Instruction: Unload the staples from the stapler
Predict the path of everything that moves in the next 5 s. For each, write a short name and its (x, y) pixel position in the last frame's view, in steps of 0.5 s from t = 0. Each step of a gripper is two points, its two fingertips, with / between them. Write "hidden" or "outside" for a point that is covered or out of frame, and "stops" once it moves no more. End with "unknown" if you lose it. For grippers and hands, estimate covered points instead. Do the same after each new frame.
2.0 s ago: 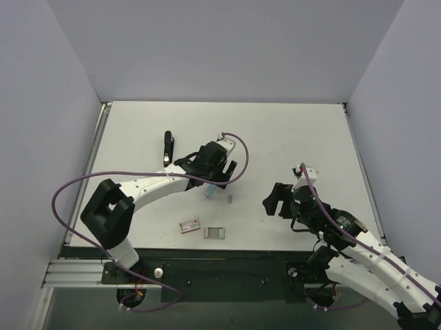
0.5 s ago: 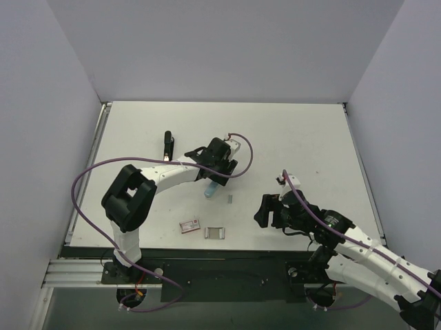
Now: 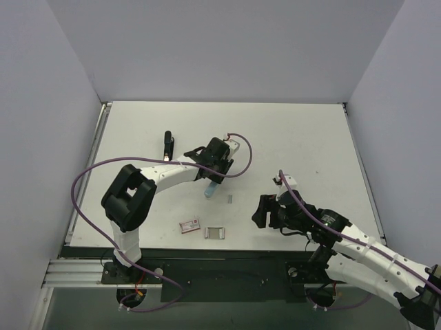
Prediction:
light blue stapler: (214, 187) (212, 189) (224, 205) (229, 223) (229, 239) (227, 242) stops
robot's left gripper: (216, 175)/(223, 179) (215, 176)/(222, 180) (229, 189)/(234, 195) (237, 214)/(239, 222) (237, 226)/(236, 234) (236, 230)/(235, 239) (233, 230)/(231, 239) (233, 231)/(232, 241) (234, 231)/(232, 240) (233, 231)/(232, 240) (232, 225)/(232, 235)
robot's right gripper: (254, 218)/(268, 216) (257, 216)/(271, 214) (261, 207)/(274, 201) (252, 227)/(259, 216) (246, 241)/(248, 228) (237, 247)/(239, 234) (234, 244)/(235, 237) (234, 242)/(235, 233) (234, 239)/(234, 237) (234, 240)/(234, 239) (245, 249)/(245, 247)

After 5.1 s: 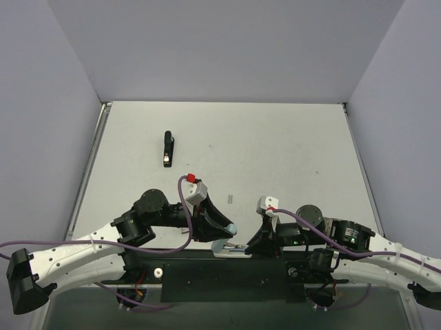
light blue stapler: (229, 244) (231, 243) (231, 227) (230, 210) (230, 194) (237, 191) (243, 189) (248, 187) stops
robot's left gripper: (233, 226)/(233, 235) (235, 224)/(235, 234) (233, 215)/(235, 223) (235, 200)/(239, 207) (229, 176)/(235, 180) (238, 168)/(244, 172) (244, 170)/(250, 173) (249, 168)/(255, 171) (254, 167)/(259, 170) (259, 165)/(264, 168) (263, 163)/(269, 166)
robot's right gripper: (245, 248)/(245, 247) (247, 236)/(250, 228) (240, 223)/(240, 223) (235, 213)/(235, 213) (241, 200)/(241, 200) (249, 189)/(249, 189) (255, 173)/(255, 173) (255, 177)/(255, 177) (253, 187)/(253, 187) (247, 191)/(247, 191) (245, 191)/(245, 191)

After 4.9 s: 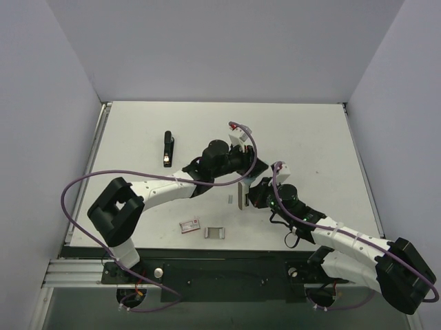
light blue stapler: (247, 189) (247, 192) (247, 193) (246, 193) (246, 192) (246, 190) (241, 193) (233, 205) (229, 222) (229, 229) (228, 228)
short staple piece: hidden hidden hidden (254, 216) (261, 218) (264, 218) (264, 218) (264, 218) hidden (264, 218) (264, 218)
robot's left gripper: (262, 163)/(268, 166) (266, 168)/(272, 172) (265, 169)/(272, 173) (262, 170)/(268, 174) (260, 170)/(267, 174) (257, 169)/(264, 173) (249, 175)/(256, 180) (243, 189)/(247, 196) (242, 209)/(244, 216) (241, 218)/(243, 225) (240, 212)/(244, 219)
robot's right gripper: (245, 191)/(245, 191) (247, 191)/(247, 191) (248, 193)/(248, 193) (247, 192)/(247, 192) (247, 191)/(247, 191) (251, 188)/(251, 188) (260, 184)/(260, 184) (265, 200)/(267, 198) (255, 220)/(259, 215) (252, 233)/(255, 227) (248, 244)/(248, 244)

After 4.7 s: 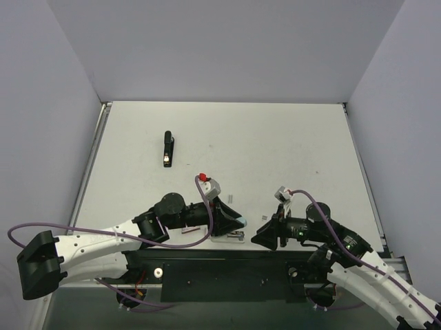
light blue stapler: (229, 230) (227, 227) (225, 224) (226, 221) (229, 215) (233, 213) (232, 212) (218, 182) (206, 166) (195, 155) (191, 153)
robot's left gripper: (241, 217)/(244, 225) (239, 210)/(243, 217) (236, 208)/(239, 215) (235, 209)/(238, 215) (238, 203)/(242, 210) (238, 197)/(242, 206) (239, 200)/(243, 208) (221, 161)/(230, 165) (204, 139)/(213, 140) (188, 137)/(196, 137) (186, 141)/(197, 141)
robot's right gripper: (252, 239)/(255, 234) (245, 243)/(245, 243) (238, 232)/(238, 232) (233, 227)/(233, 227) (229, 220)/(229, 220) (230, 212)/(230, 212) (249, 211)/(249, 211) (259, 208)/(259, 208) (250, 218)/(250, 218) stops

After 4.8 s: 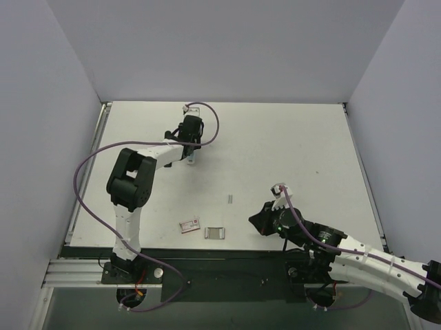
light blue stapler: (191, 153) hidden hidden (182, 155) stops
robot's left gripper: (188, 141)/(195, 141) (182, 143)/(200, 143) (190, 135)/(211, 136) (193, 167)/(216, 169) (178, 193)/(200, 191) (174, 198)/(195, 195) stops
robot's right gripper: (249, 219)/(249, 219) (251, 219)/(253, 219) (251, 214)/(258, 212) (238, 230)/(246, 227) (226, 243)/(233, 240) (218, 243)/(221, 242) (215, 243)/(216, 243) (220, 231)/(221, 231) (225, 222)/(231, 221) (229, 193)/(240, 192) (228, 192)/(239, 192)

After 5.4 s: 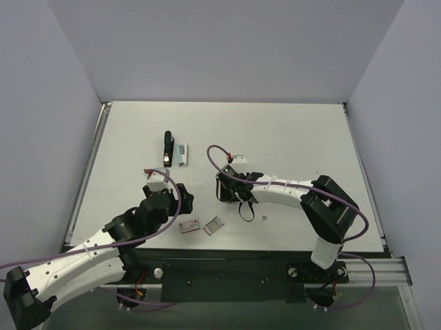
robot's right gripper: (226, 195)/(237, 195) (225, 196)/(234, 196) (225, 197)/(229, 197) (226, 198)/(227, 198) (219, 200)/(220, 200) (221, 213)/(222, 212) (215, 218)/(216, 218) (213, 223)/(214, 222) (211, 223)/(212, 222) stops

